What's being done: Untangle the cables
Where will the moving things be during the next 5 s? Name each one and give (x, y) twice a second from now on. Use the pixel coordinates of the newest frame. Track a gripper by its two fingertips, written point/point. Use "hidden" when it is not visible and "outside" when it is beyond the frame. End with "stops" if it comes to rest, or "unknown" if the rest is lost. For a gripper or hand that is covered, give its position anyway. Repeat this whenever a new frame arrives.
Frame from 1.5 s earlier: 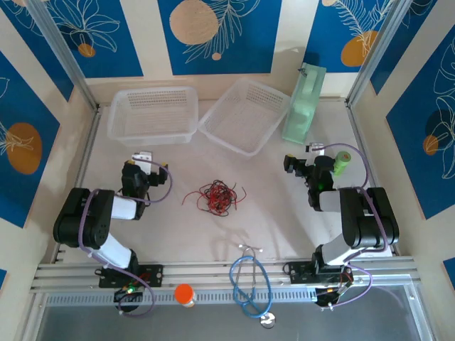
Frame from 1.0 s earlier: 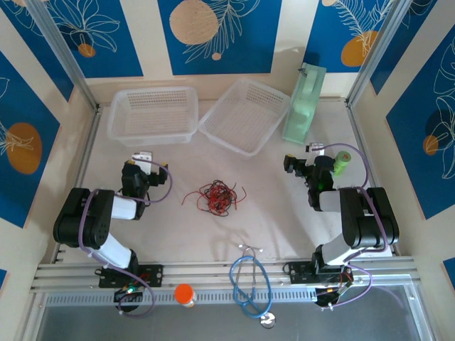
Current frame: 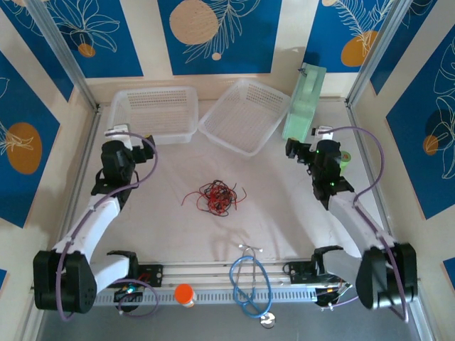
red cable: (216, 198) (216, 198) (216, 198) (220, 202) (220, 204) (223, 203) (225, 203) (226, 205) (227, 207) (229, 209) (231, 210)
black cable: (219, 197) (219, 197) (219, 197) (223, 201) (225, 202) (227, 200) (230, 200) (232, 201) stops
robot's left gripper: (119, 141)/(146, 137) (169, 174)/(191, 174) (201, 189)/(216, 190) (217, 193)/(218, 194) (208, 195)/(209, 195) (187, 198)/(194, 197) (186, 191)/(202, 190) (195, 196)/(213, 197) (203, 195)/(204, 195) (179, 194)/(188, 192) (182, 183)/(202, 183)
robot's right gripper: (294, 140)/(321, 143) (249, 175)/(270, 170) (226, 194)/(244, 193) (228, 196)/(245, 199) (231, 203)/(236, 204) (241, 205)/(243, 205) (234, 197)/(250, 200) (231, 192)/(252, 193) (235, 199)/(244, 200) (252, 202)/(256, 204) (248, 195)/(262, 200)

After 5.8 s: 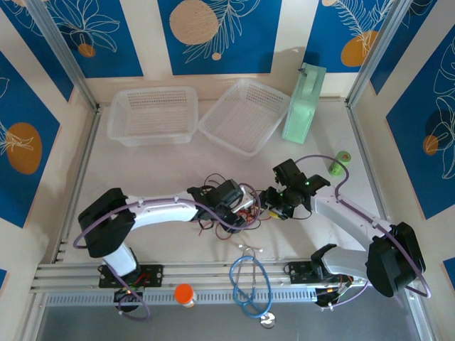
red cable: (233, 211) (231, 210) (226, 204) (221, 202) (216, 200) (211, 199) (214, 201) stops
black cable: (233, 202) (231, 200) (228, 196) (227, 194) (226, 192) (228, 194) (229, 199) (229, 200) (229, 200) (228, 201) (224, 200)
robot's left gripper: (232, 212)/(241, 224) (237, 216)/(237, 216) (216, 210)/(217, 210) (198, 202)/(198, 202) (197, 201)/(198, 201) (175, 200)/(175, 200) (161, 195)/(174, 189) (164, 182)/(185, 178) (216, 192)/(233, 197) (227, 196)/(239, 200) (226, 194)/(226, 194)
robot's right gripper: (259, 207)/(271, 213) (252, 215)/(262, 220) (254, 213)/(256, 215) (241, 198)/(252, 202) (229, 192)/(242, 193) (251, 199)/(251, 199) (249, 206)/(255, 209) (250, 189)/(266, 187) (244, 194)/(256, 190) (249, 196)/(258, 193) (262, 193)/(262, 193)

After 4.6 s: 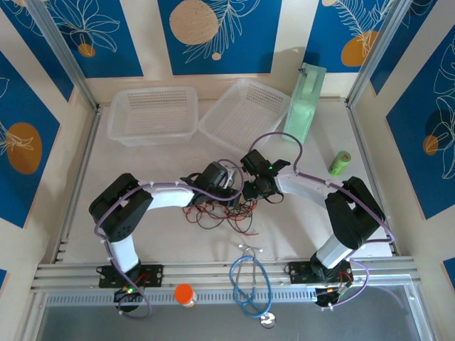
red cable: (216, 202) (217, 201) (217, 202) (215, 202) (211, 201) (212, 197) (216, 194) stops
black cable: (228, 201) (223, 199) (221, 198) (220, 198) (220, 198) (221, 195) (223, 193) stops
robot's left gripper: (228, 195)/(238, 199) (219, 194)/(219, 194) (207, 191)/(213, 191) (197, 169)/(214, 171) (182, 194)/(200, 193) (181, 194)/(181, 194) (177, 193)/(180, 193) (186, 182)/(207, 191) (191, 197)/(212, 208) (207, 202)/(207, 202) (181, 197)/(181, 197)
robot's right gripper: (249, 195)/(256, 194) (267, 193)/(267, 193) (266, 199)/(269, 201) (265, 197)/(276, 202) (225, 211)/(236, 210) (245, 205)/(245, 205) (248, 200)/(253, 201) (246, 201)/(253, 202) (246, 205)/(254, 206) (252, 205)/(255, 206) (269, 202)/(273, 202)

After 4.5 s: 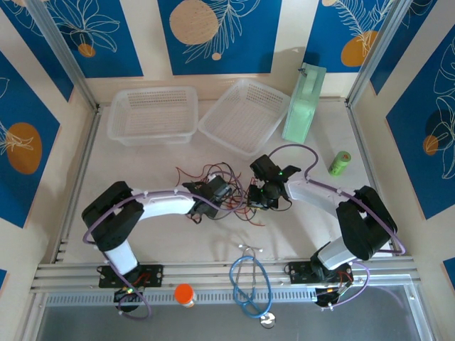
red cable: (217, 193) (214, 193) (211, 192) (208, 191) (208, 190) (207, 190) (205, 190) (205, 189) (205, 189) (207, 187) (211, 187)
black cable: (223, 193) (221, 191) (218, 190) (216, 188) (215, 188) (219, 187) (222, 187) (218, 189) (214, 191) (209, 191) (207, 190)
robot's left gripper: (207, 203)/(207, 203) (181, 196)/(181, 197) (182, 199)/(182, 199) (190, 198)/(190, 198) (183, 199)/(183, 199) (179, 200)/(180, 200) (178, 200)/(178, 200) (176, 199)/(176, 199) (175, 198)/(176, 198) (167, 196)/(167, 196) (166, 195)/(166, 195)
robot's right gripper: (252, 205)/(255, 206) (269, 202)/(273, 202) (230, 204)/(251, 202) (225, 203)/(251, 201) (249, 199)/(258, 198) (266, 192)/(270, 193) (282, 193)/(287, 194) (262, 186)/(279, 189) (243, 183)/(250, 183) (275, 186)/(275, 186) (284, 187)/(287, 186)

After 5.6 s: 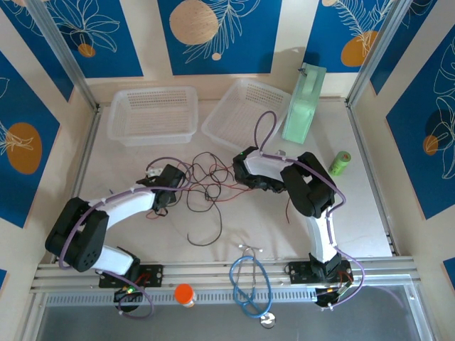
black cable: (201, 190) (201, 190) (201, 189) (201, 190) (202, 190) (202, 191) (201, 194) (202, 199) (206, 200) stops
robot's left gripper: (158, 195)/(158, 195) (157, 190)/(159, 189) (149, 189)/(166, 185) (189, 167)/(204, 168) (198, 172)/(210, 173) (198, 174)/(207, 174) (192, 177)/(201, 176) (187, 180)/(196, 180) (187, 181)/(195, 180) (184, 162)/(199, 163) (183, 184)/(198, 186)
robot's right gripper: (301, 178)/(303, 176) (285, 182)/(292, 181) (282, 200)/(296, 201) (244, 190)/(264, 189) (249, 190)/(265, 189) (235, 184)/(253, 184) (246, 184)/(258, 184) (276, 189)/(279, 189) (285, 172)/(291, 173) (275, 177)/(300, 179) (241, 201)/(263, 200)

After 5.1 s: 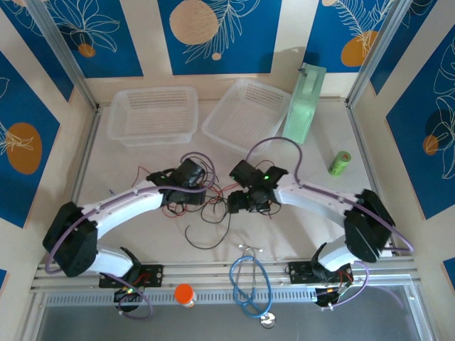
red cable: (215, 193) (215, 192) (215, 191) (214, 190) (214, 190) (214, 189) (216, 189) (218, 189) (222, 188) (227, 188) (226, 187)
black cable: (206, 199) (213, 197) (217, 197) (215, 199) (214, 198) (217, 196) (223, 192) (229, 187) (234, 183) (234, 181) (230, 185)
robot's left gripper: (185, 193)/(200, 195) (188, 206)/(201, 208) (189, 205)/(202, 207) (198, 189)/(213, 191) (181, 201)/(190, 201) (181, 201)/(185, 201) (182, 201)/(182, 201) (182, 201)/(182, 201) (181, 201)/(181, 201) stops
robot's right gripper: (236, 208)/(256, 206) (241, 221)/(250, 220) (267, 200)/(272, 200) (245, 204)/(255, 204) (225, 212)/(234, 213) (233, 212)/(242, 212) (261, 199)/(270, 199) (275, 194)/(284, 195) (291, 190)/(299, 191) (301, 184)/(308, 186) (301, 186)/(307, 188)

